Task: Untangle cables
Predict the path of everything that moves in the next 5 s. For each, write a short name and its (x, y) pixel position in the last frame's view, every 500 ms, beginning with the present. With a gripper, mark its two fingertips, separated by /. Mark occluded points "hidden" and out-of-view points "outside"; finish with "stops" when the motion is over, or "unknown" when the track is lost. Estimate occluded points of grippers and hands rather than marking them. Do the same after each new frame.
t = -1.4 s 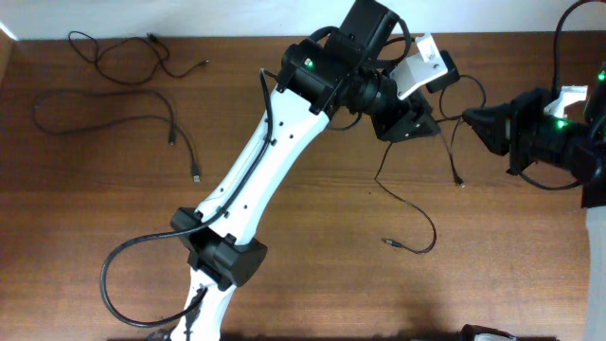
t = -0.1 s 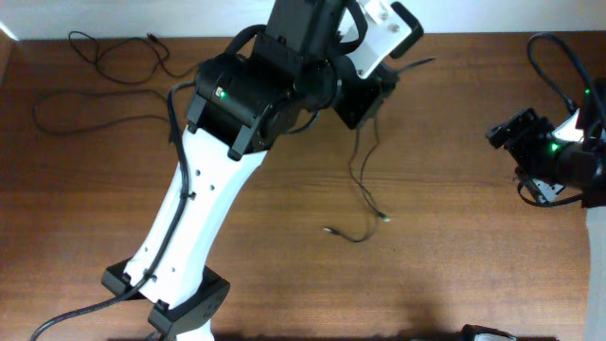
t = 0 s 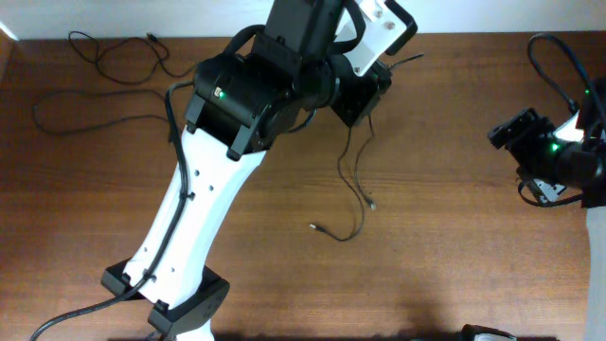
long thin black cable: (362, 144) (293, 147) (225, 149) (165, 155) (135, 171) (111, 185) (105, 187) (99, 187) stops
robot's left gripper: (385, 74)/(385, 74) (374, 52)/(374, 52) (228, 62)/(228, 62) (100, 100)/(100, 100) (39, 134)/(39, 134) outside outside/(26, 145) (135, 127)/(135, 127) (158, 143)/(158, 143) (154, 169)/(154, 169) (112, 186)/(112, 186)

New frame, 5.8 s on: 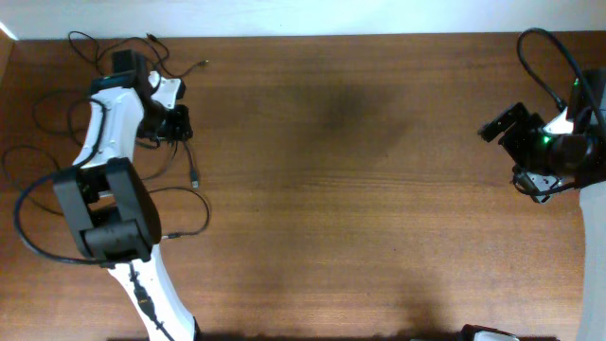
robot's left gripper: (177, 136)/(190, 135) (167, 140)/(176, 141) (174, 141)/(181, 141) (174, 148)/(186, 147) (178, 151)/(187, 151) (186, 151)/(186, 151) (157, 148)/(157, 148) (139, 166)/(139, 166) (138, 177)/(162, 174) (127, 139)/(150, 134) (102, 166)/(102, 166)

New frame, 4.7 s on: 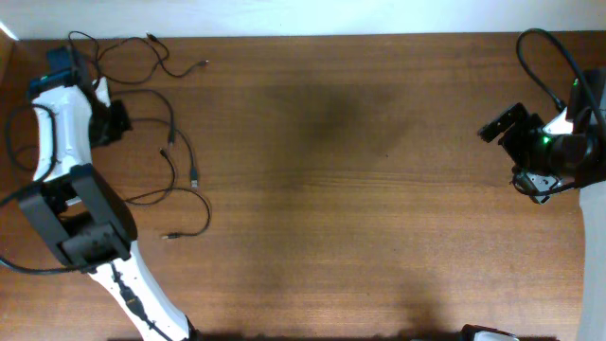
long thin black cable: (104, 190) (104, 192) (104, 196) (104, 199) (104, 202) (104, 205) (104, 205) (105, 203) (109, 204) (113, 207) (113, 208)
robot's left gripper: (118, 141)/(118, 140) (87, 173)/(87, 173) (63, 199)/(63, 199) (52, 208)/(52, 208) (126, 167)/(126, 167) (141, 193)/(141, 193) (148, 186)/(148, 186) (121, 178)/(121, 178) (71, 202)/(71, 202) outside (33, 259)/(33, 259)

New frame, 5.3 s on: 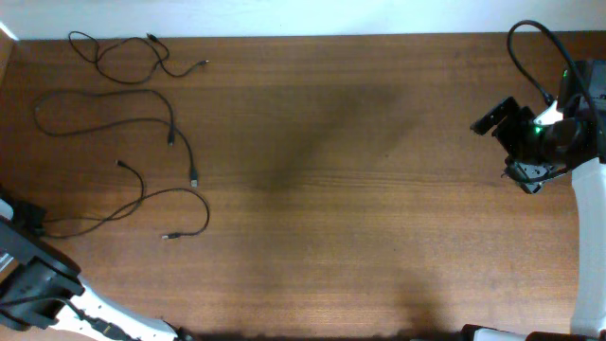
long thin black cable: (112, 208) (110, 203) (108, 201) (106, 200) (104, 198) stops
robot's left gripper: (31, 241)/(31, 241) (28, 216)/(29, 215) (3, 201)/(18, 175) (103, 164)/(103, 164) (126, 176)/(126, 176) (167, 179)/(167, 179) (180, 157)/(180, 157) (152, 171)/(189, 148) stops
robot's right gripper: (473, 127)/(505, 167) (470, 132)/(503, 171) (470, 133)/(503, 171) (463, 135)/(495, 174) (466, 135)/(498, 173) (478, 127)/(512, 163) (477, 128)/(514, 160) (471, 142)/(514, 168) (471, 175)/(521, 192) (474, 240)/(532, 247) (477, 235)/(535, 243)

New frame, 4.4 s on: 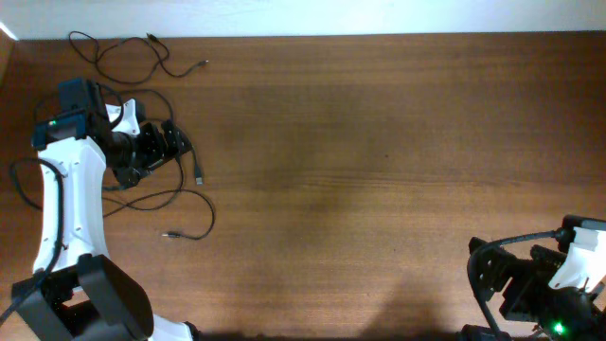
robot's left gripper: (152, 171)/(190, 148) (152, 171)/(190, 148) (152, 171)/(189, 148) (152, 171)/(190, 148) (152, 171)/(190, 148) (152, 171)/(190, 148) (152, 171)/(190, 148) (152, 171)/(190, 148) (149, 184)/(189, 163) (148, 206)/(195, 198) (188, 180)/(237, 205)
robot's right gripper: (474, 239)/(531, 246) (477, 239)/(535, 247) (455, 207)/(507, 206) (438, 206)/(490, 198) (439, 207)/(490, 201) (447, 206)/(499, 205) stops

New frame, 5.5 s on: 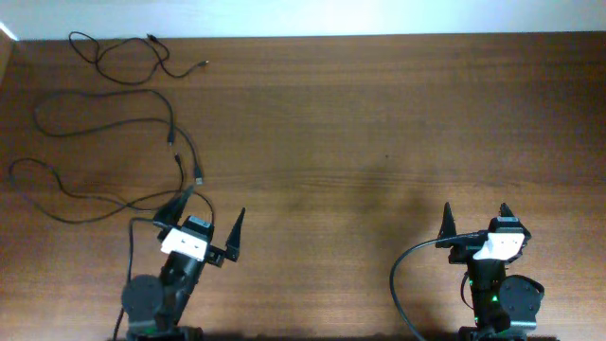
robot's left gripper: (189, 188)/(240, 208) (164, 206)/(215, 205) (159, 211)/(210, 206) stops

